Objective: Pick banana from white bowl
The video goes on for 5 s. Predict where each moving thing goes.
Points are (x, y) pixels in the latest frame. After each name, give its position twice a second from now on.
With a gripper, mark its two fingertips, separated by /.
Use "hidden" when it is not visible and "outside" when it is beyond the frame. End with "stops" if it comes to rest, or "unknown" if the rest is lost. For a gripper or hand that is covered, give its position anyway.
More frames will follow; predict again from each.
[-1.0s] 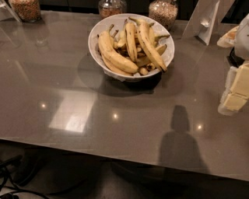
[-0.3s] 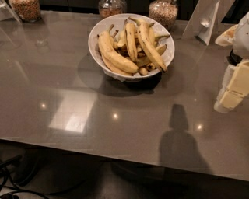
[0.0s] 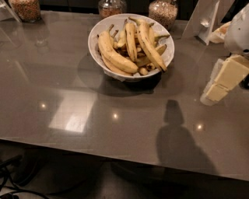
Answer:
robot gripper: (205, 101)/(209, 38) (181, 85)/(196, 32) (167, 73)/(186, 34) (157, 73)/(179, 40) (148, 64)/(169, 38) (141, 54)/(162, 33) (140, 53)/(159, 33) (139, 53)/(157, 34) (138, 56)/(156, 36) (137, 57)/(155, 37) (139, 54)/(154, 39)

